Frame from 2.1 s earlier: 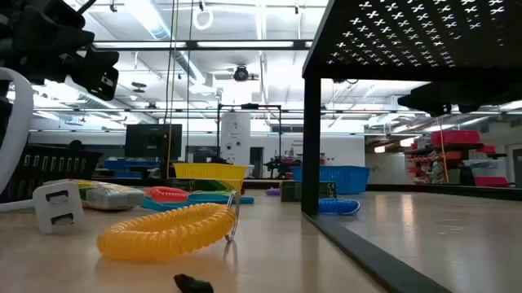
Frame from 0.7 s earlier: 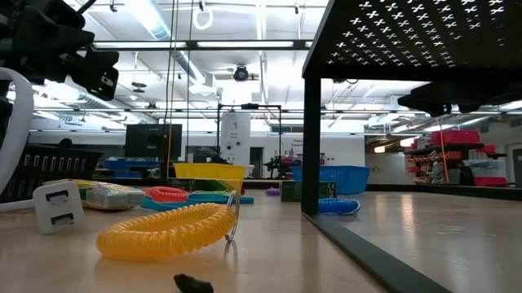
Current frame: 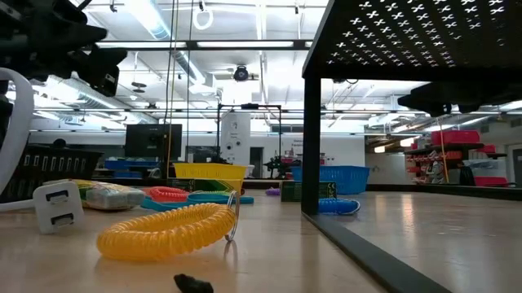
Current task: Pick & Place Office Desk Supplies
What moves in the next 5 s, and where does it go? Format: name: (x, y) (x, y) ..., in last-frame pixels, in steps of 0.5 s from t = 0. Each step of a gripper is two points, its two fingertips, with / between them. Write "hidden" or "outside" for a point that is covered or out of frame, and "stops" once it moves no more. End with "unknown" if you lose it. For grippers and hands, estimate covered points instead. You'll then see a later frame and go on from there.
robot's left gripper: (130, 53)/(110, 35) (132, 53)/(113, 35) (145, 59)/(135, 43) (144, 71)/(133, 57) (145, 95)/(135, 85) (150, 100)/(141, 87) (168, 98)/(160, 85) (178, 120)/(173, 118) stops
robot's right gripper: (409, 93)/(397, 101) (407, 83)/(395, 92) (399, 55)/(393, 70) (392, 79)/(396, 96) (389, 100)/(391, 118) (348, 82)/(348, 96) (322, 105)/(317, 111) (311, 129)/(306, 138) (306, 163)/(301, 168) (313, 181)/(307, 185) (312, 185)/(310, 187)

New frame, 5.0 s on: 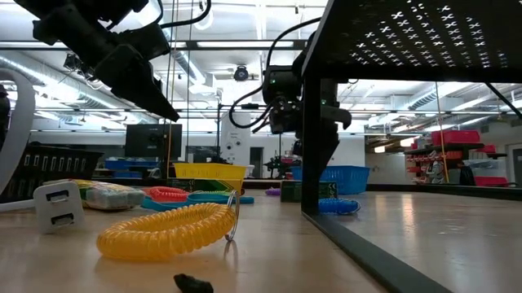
yellow and green crayon box: (308, 191) (320, 190) (310, 168) (306, 144) (296, 137) (263, 101) (257, 94) (250, 89) (243, 90) (225, 91) (164, 86)
robot's left gripper: (179, 119)/(176, 116) (179, 119)/(176, 116) (180, 119)/(177, 115) (179, 120)/(176, 115) (188, 109)/(188, 102) (219, 107)/(228, 97) (234, 104)/(245, 91) (241, 96)/(248, 77) (241, 93)/(244, 88) (222, 93)/(224, 88) (157, 88)/(157, 83)
robot's right gripper: (312, 185)/(310, 187) (319, 178)/(319, 178) (310, 143)/(310, 143) (309, 117)/(309, 117) (299, 112)/(299, 112) (269, 77)/(269, 77) (267, 74)/(267, 74) (261, 70)/(261, 70) (258, 69)/(258, 69) (252, 67)/(252, 66) (237, 54)/(235, 54)

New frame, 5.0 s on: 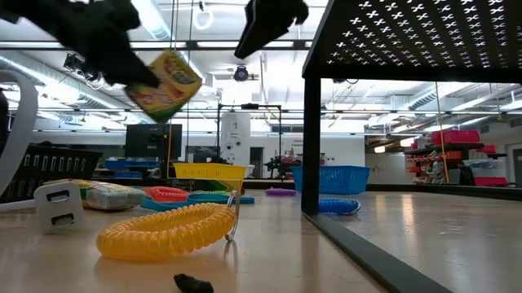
yellow and green crayon box: (164, 86) (122, 91) (80, 96) (62, 113) (52, 132) (38, 147) stops
robot's left gripper: (157, 88)/(157, 83) (100, 81)/(91, 73) (59, 94)/(41, 86) (60, 116)/(45, 110) (56, 146)/(42, 141) (71, 148)/(26, 124) (82, 101)/(35, 71) (66, 14)/outside outside outside outside
robot's right gripper: (237, 54)/(235, 54) outside/(200, 7) outside outside outside outside outside/(191, 1) outside/(195, 7) outside/(208, 16) outside/(211, 14) outside/(211, 12)

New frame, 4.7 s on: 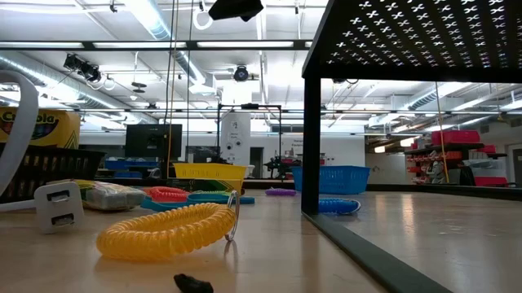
yellow and green crayon box: hidden hidden hidden hidden hidden hidden hidden (49, 63) (90, 64) (132, 66) (150, 62)
robot's left gripper: outside outside outside outside outside outside outside (56, 35)/(56, 35) (116, 43)/(116, 43) (140, 43)/(140, 43) (145, 40)/(145, 40)
robot's right gripper: outside/(211, 13) outside/(211, 13) outside/(212, 14) outside/(212, 14) outside/(213, 8) outside outside outside/(146, 23) (156, 31)/(163, 53) (161, 44)/(171, 62) (165, 48)/(175, 65)

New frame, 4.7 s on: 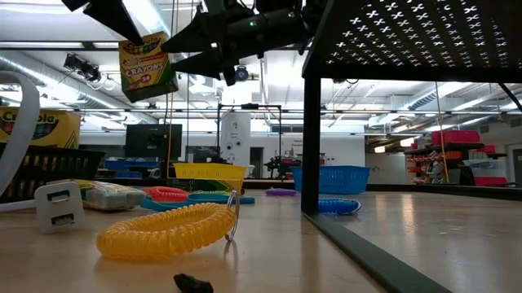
yellow and green crayon box: (36, 148) (36, 148) (36, 148) (36, 148) (36, 148) (36, 148) (39, 149) (54, 150) (53, 143) (63, 146) (73, 148)
yellow and green crayon box: (148, 67) (151, 59) (154, 50) (153, 44) (149, 39) (146, 34) (146, 35) (147, 37) (147, 37) (146, 36) (145, 34)
black plastic basket: (42, 173) (42, 173) (42, 173) (42, 173) (42, 173) (42, 173) (43, 173) (46, 173) (54, 169) stops
robot's left gripper: (141, 42)/(141, 42) (152, 38)/(152, 38) (152, 27)/(152, 27) (101, 22)/(99, 14) outside outside outside (15, 174)/(15, 175) (37, 181)/(37, 181) (33, 167)/(33, 167) (47, 155)/(47, 155)
robot's right gripper: (164, 48)/(174, 66) (163, 47)/(172, 64) (158, 39)/(161, 46) (151, 18)/(153, 27) stops

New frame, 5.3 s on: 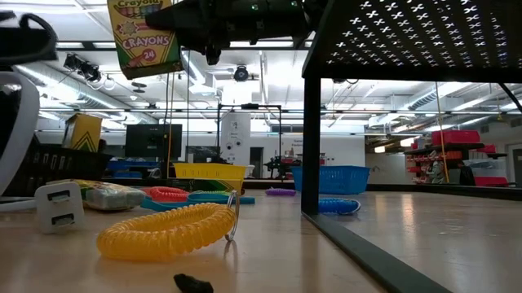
yellow and green crayon box: (144, 33) (140, 10) (139, 3) (137, 1) (147, 0) hidden (137, 0) (143, 3) (144, 4) (140, 4) (66, 33)
robot's left gripper: (39, 148)/(39, 148) (62, 46)/(61, 45) (106, 32)/(110, 20) (105, 12)/outside outside outside outside outside outside outside (67, 38)/(64, 36)
robot's right gripper: (148, 17)/(150, 26) outside outside outside outside outside outside outside outside outside (160, 1)/(152, 19)

